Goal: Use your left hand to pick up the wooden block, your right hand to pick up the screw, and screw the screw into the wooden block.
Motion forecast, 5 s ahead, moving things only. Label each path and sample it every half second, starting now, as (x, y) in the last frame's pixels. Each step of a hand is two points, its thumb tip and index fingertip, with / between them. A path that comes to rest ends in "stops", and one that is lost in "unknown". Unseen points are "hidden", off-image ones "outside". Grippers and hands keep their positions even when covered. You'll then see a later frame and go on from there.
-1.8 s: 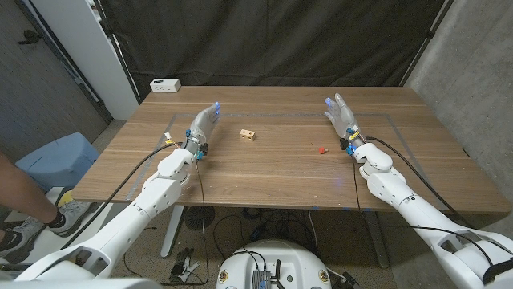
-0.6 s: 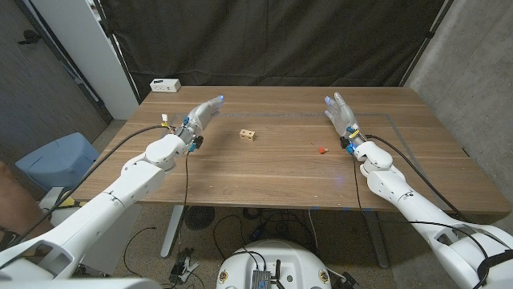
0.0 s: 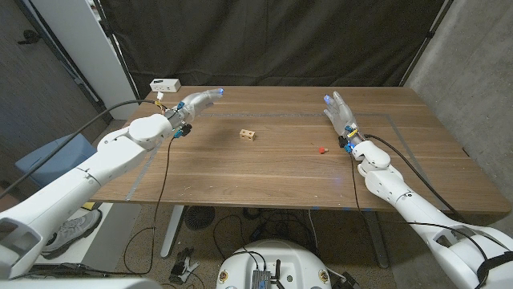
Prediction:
left robot hand: (214, 104)/(221, 91) (226, 98)/(227, 88) (228, 103)/(233, 92) (229, 108)/(238, 95) (231, 112)/(239, 98) (232, 115)/(242, 100) (235, 119)/(244, 102) (240, 124)/(249, 108) (244, 129)/(252, 114) (244, 133)/(253, 118) (244, 135)/(253, 121)

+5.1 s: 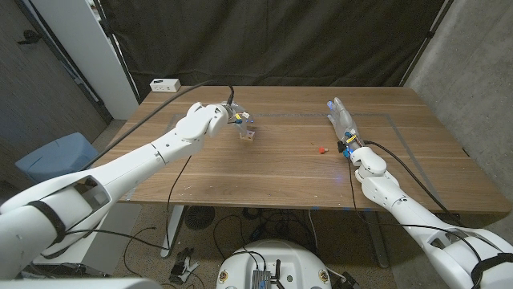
left robot hand: (244, 136)/(253, 122) (244, 137)/(254, 125) (244, 139)/(254, 129) (244, 140)/(254, 130) (245, 140)/(254, 130) (245, 140)/(253, 131) stops

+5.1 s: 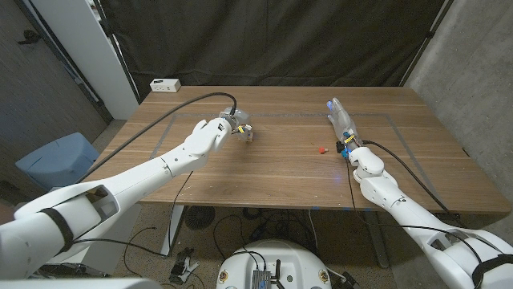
wooden block with holes: (246, 135) (246, 131) (246, 126) (247, 120) (249, 113) (252, 106) (258, 100) (262, 96) (264, 94) (267, 92) (269, 91)
left robot hand: (244, 140)/(249, 132) (244, 136)/(249, 128) (244, 130)/(249, 123) (245, 124)/(249, 116) (248, 119)/(251, 110) (252, 112)/(253, 103) (257, 105)/(258, 97) (262, 100)/(261, 92) (264, 99)/(263, 91) (267, 97)/(265, 89) (269, 96)/(268, 88)
right robot hand: (329, 116)/(328, 103) (330, 116)/(328, 102) (333, 116)/(329, 103) (337, 116)/(331, 104) (330, 110)/(333, 104) (329, 113)/(333, 105) (331, 117)/(334, 106) (333, 121)/(335, 108) (335, 126)/(335, 111) (337, 132)/(334, 113) (337, 136)/(332, 116)

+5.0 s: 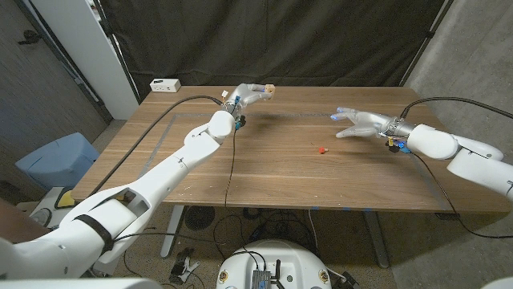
right robot hand: (337, 136)/(332, 116) (336, 140)/(329, 120) (335, 143)/(328, 124) (335, 147)/(327, 128) (334, 150)/(325, 132) (331, 151)/(323, 135) (329, 152)/(321, 136) (327, 152)/(320, 138) (325, 153)/(318, 139) stops

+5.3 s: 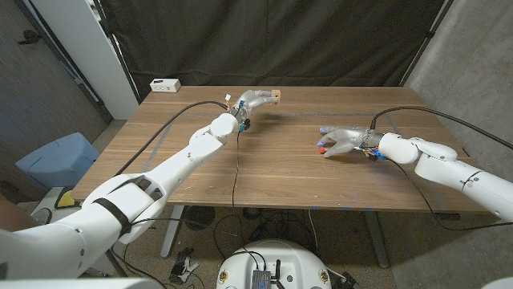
red-headed screw: (323, 150) (323, 150) (323, 150) (323, 150) (323, 150) (323, 150) (323, 150) (323, 149) (324, 148) (324, 145) (325, 138)
right robot hand: (325, 155)/(319, 144) (325, 155)/(319, 145) (324, 154)/(318, 146) (323, 154)/(318, 147) (323, 154)/(319, 147) (323, 154)/(319, 148) (323, 154)/(319, 147) (322, 154)/(320, 147) (323, 153)/(321, 146) (323, 150)/(322, 142) (323, 143)/(322, 136)

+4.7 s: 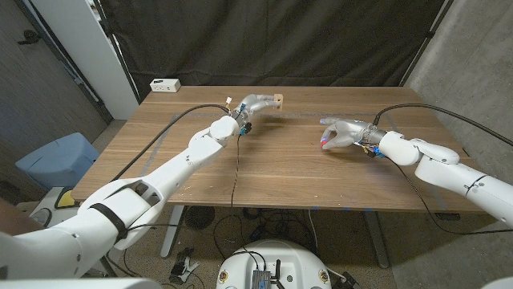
wooden block with holes: (278, 102) (280, 100) (282, 100) (285, 102) (289, 104) (293, 105) (297, 106) (301, 106) (304, 108) (307, 108) (310, 107)
red-headed screw: (325, 143) (325, 135) (324, 127) (323, 119) (322, 112) (323, 106) (323, 100) (323, 94) (324, 89) stops
left robot hand: (278, 104)/(276, 98) (280, 102)/(277, 96) (281, 101)/(280, 96) (285, 103)/(283, 97) (289, 104)/(287, 99) (293, 106)/(291, 100) (296, 107)/(295, 101) (299, 108)/(299, 102) (302, 110)/(301, 104) (305, 111)/(305, 104) (308, 109)/(308, 103)
right robot hand: (324, 148)/(322, 140) (323, 140)/(322, 132) (322, 132)/(321, 124) (321, 124)/(321, 117) (319, 117)/(321, 111) (319, 111)/(322, 104) (319, 104)/(322, 98) (318, 97)/(322, 92) (319, 92)/(323, 87) stops

